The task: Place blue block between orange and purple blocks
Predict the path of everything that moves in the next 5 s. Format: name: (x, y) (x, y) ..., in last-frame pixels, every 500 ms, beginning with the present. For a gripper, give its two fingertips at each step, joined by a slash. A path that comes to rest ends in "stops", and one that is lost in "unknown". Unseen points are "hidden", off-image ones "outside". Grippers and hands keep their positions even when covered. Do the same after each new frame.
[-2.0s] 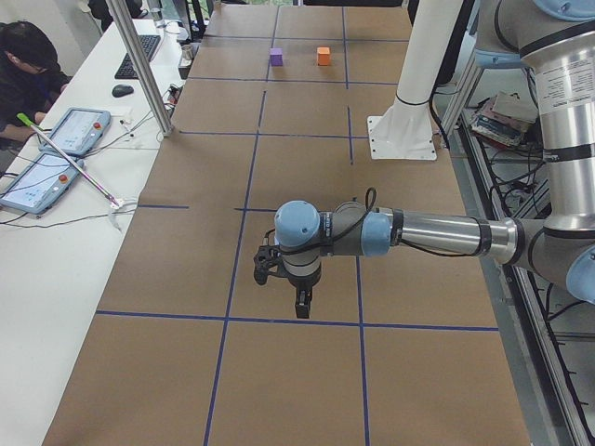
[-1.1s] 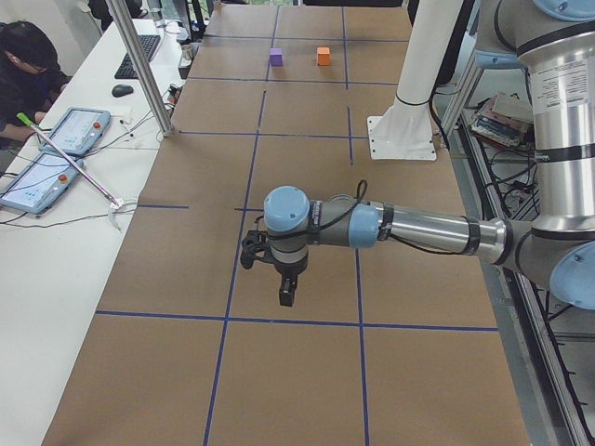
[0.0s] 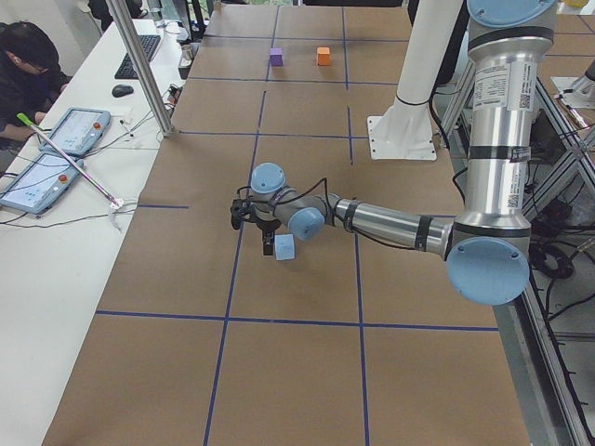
light blue block: (284, 246) (284, 246) (284, 246) (277, 213) (270, 180) (282, 148) (290, 126) (292, 128) stops
robot's left gripper: (267, 253)/(269, 228) (280, 254)/(280, 231) (286, 261)/(287, 240) (283, 245)/(283, 231) (274, 181)/(276, 168) (288, 143)/(289, 133) (294, 136)/(295, 127) (296, 141)/(296, 132) (285, 133)/(286, 119) (276, 152)/(279, 136) (263, 201)/(272, 184)

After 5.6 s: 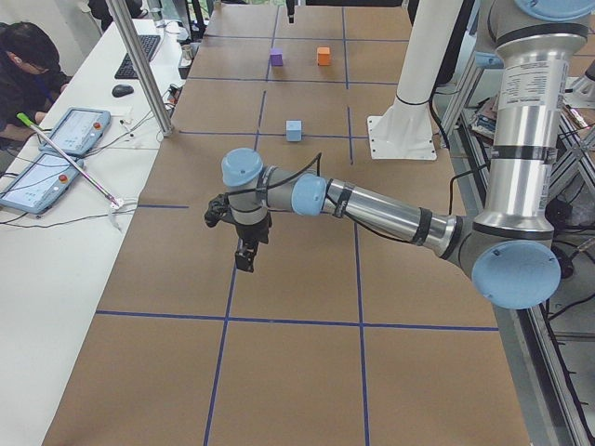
light blue block: (294, 131) (294, 131) (294, 131) (294, 131) (294, 131) (293, 130) (289, 127) (286, 111) (284, 80) (291, 55) (296, 47)
robot's left gripper: (251, 271)/(264, 245) (276, 323)/(285, 289) (291, 330)/(296, 295) stops
robot's right gripper: (292, 28)/(290, 22) (291, 57)/(291, 49) (293, 94)/(294, 83) (286, 121)/(288, 109) (288, 133)/(289, 120) (296, 138)/(296, 125) (296, 139)/(296, 129) (285, 125)/(286, 117) (286, 93)/(285, 85) (294, 62)/(293, 56) (298, 55)/(298, 49)

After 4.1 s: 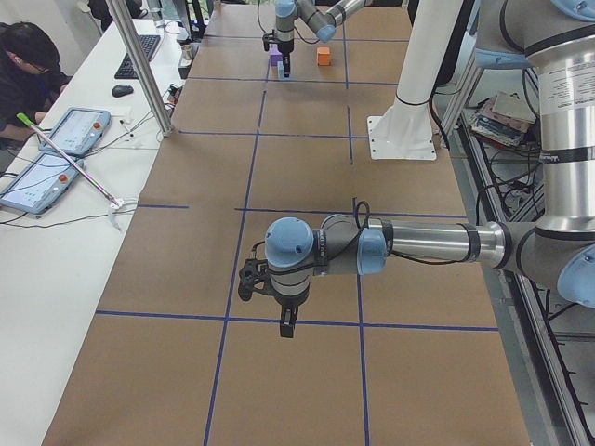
light blue block: (284, 71) (293, 49) (297, 48) (299, 51) (302, 54) stops
robot's right gripper: (287, 81)/(286, 74) (296, 58)/(296, 52) (298, 55)/(298, 49) (302, 61)/(302, 55) (304, 64)/(304, 58) (304, 65)/(303, 57) (297, 53)/(296, 44) (296, 26)/(293, 17) (305, 8)/(302, 0) (308, 8)/(306, 2) (309, 9)/(307, 2)

